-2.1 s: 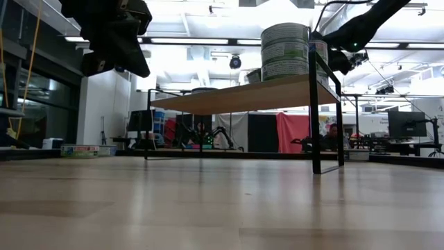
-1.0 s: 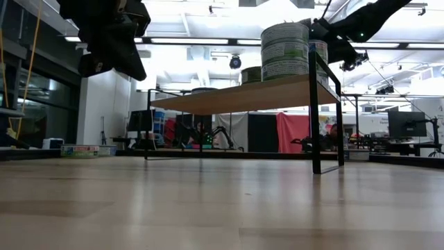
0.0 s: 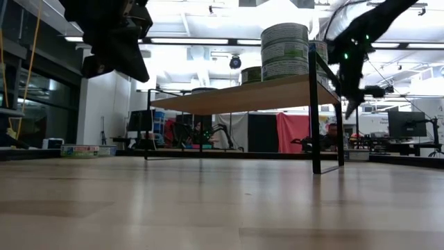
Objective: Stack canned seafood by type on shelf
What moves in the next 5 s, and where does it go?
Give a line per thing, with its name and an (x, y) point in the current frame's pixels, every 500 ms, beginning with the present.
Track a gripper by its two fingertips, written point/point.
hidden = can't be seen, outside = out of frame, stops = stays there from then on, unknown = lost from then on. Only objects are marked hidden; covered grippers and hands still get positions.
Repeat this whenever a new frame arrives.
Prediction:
blue albacore tuna can: (357, 155) (357, 155) (357, 155) (366, 156) (387, 158) (387, 159) (367, 158) (367, 158) (367, 158) (369, 159) (385, 160)
robot's left gripper: (145, 71)/(145, 71) (146, 72)/(146, 72) (146, 73)/(146, 73) (146, 73)/(146, 73) (148, 75)/(148, 75) (151, 78)/(151, 78) (152, 79)/(152, 79) (155, 77)/(155, 77) stops
robot's right gripper: (333, 117)/(341, 117) (348, 137)/(348, 137) (353, 149)/(353, 149) (365, 156)/(365, 156) (398, 157)/(398, 157) (412, 155)/(412, 155) (374, 128)/(374, 128) (367, 128)/(367, 128) (368, 145)/(368, 145) (389, 158)/(389, 158) (410, 154)/(410, 154)

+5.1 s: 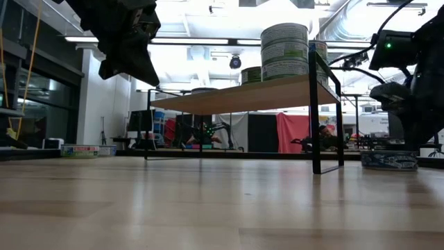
blue albacore tuna can: (389, 160) (413, 162) (426, 165) (439, 168) (415, 176) (194, 180) (55, 180) (56, 179) (35, 149) (17, 173) (14, 181)
robot's left gripper: (156, 76)/(156, 76) (156, 76)/(156, 76) (156, 76)/(156, 76) (156, 76)/(156, 76) (144, 20)/(144, 20) outside outside outside outside outside (7, 74)/(7, 73)
robot's right gripper: (412, 154)/(412, 154) (443, 157)/(443, 157) outside outside outside (258, 153)/(258, 153) (201, 80)/(201, 80) (149, 177)/(149, 177) (79, 84)/(79, 84) (94, 96)/(94, 96) (139, 83)/(139, 83)

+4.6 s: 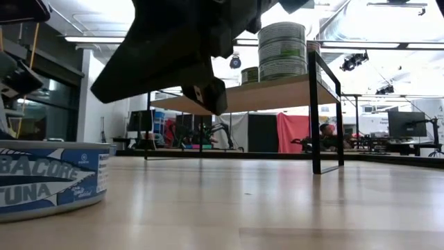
blue albacore tuna can: (14, 181) (14, 181) (12, 180) (20, 160) (73, 134) (109, 136) (109, 136) (100, 136) (101, 136) (124, 109) (173, 18)
robot's left gripper: outside outside outside outside outside outside (57, 31)/(42, 16) (121, 55)/(81, 29) (113, 98)/(62, 86) (121, 101)/(104, 96) outside
robot's right gripper: (94, 95)/(94, 95) (172, 111)/(172, 111) (115, 177)/(115, 177) (88, 144)/(88, 144) (22, 33)/(22, 33) (58, 20)/(58, 20) (217, 28)/(217, 28) (281, 47)/(281, 47) (287, 45)/(287, 45) (288, 44)/(288, 44) outside

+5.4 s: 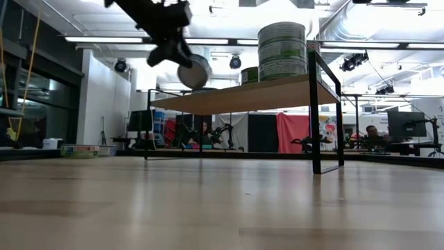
blue albacore tuna can: (194, 72) (201, 77) (206, 83) stops
green and white can: (80, 151) (80, 151) (80, 151) (80, 151) (80, 151) (80, 151) (80, 151) (84, 152) (80, 155) (113, 165) (147, 174)
robot's left gripper: (190, 50)/(188, 56) (200, 55)/(199, 65) (204, 57)/(203, 66) (205, 52)/(204, 59) (178, 37)/(183, 35) (109, 98)/(109, 98) (90, 126)/(90, 126) (84, 142)/(84, 142) (77, 147)/(77, 147) (31, 138)/(31, 138) (136, 97)/(136, 97)
robot's right gripper: outside outside outside outside (366, 10)/(366, 10) (359, 18)/(359, 18) (352, 21)/(352, 21) (354, 20)/(354, 20) (363, 24)/(363, 24) outside outside

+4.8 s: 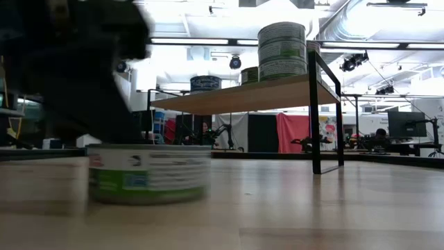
green and white can: (149, 174) (144, 174) (138, 175) (127, 162) (108, 135) (93, 128) (93, 131) (112, 133) (96, 133) (110, 133) (175, 82)
robot's left gripper: (115, 143)/(115, 143) (87, 73)/(87, 73) (101, 118)/(101, 118) (99, 147)/(99, 147) (97, 150)/(97, 150) (91, 161)/(91, 161) (91, 170)/(91, 170) (53, 133)/(52, 133) outside outside outside
robot's right gripper: outside (265, 82)/(265, 82) (225, 204)/(225, 204) (180, 154)/(180, 154) (143, 92)/(143, 92) (117, 74)/(117, 74) (124, 55)/(124, 55) (143, 2)/(145, 8) (136, 5)/(143, 50) (120, 94)/(131, 113) (123, 68)/(128, 78)

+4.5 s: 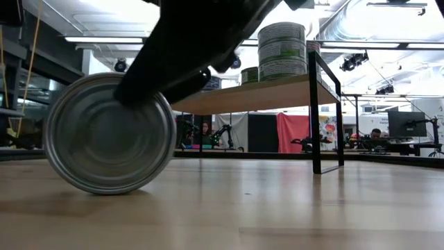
green and white can: (110, 133) (175, 82) (241, 31) (290, 8) (304, 25) (304, 34) stops
robot's left gripper: outside outside (56, 96)/(56, 96) (73, 103)/(73, 103) (73, 102)/(73, 102) (73, 102)/(73, 102) (78, 57)/(78, 57) (135, 68)/(135, 68) (109, 106)/(109, 106) (101, 135)/(101, 135) (106, 145)/(106, 145)
robot's right gripper: (120, 94)/(131, 113) (123, 68)/(128, 78) outside (300, 2)/outside (301, 24)/(301, 20) (301, 30)/(300, 25) (299, 13)/(299, 12) outside outside outside outside

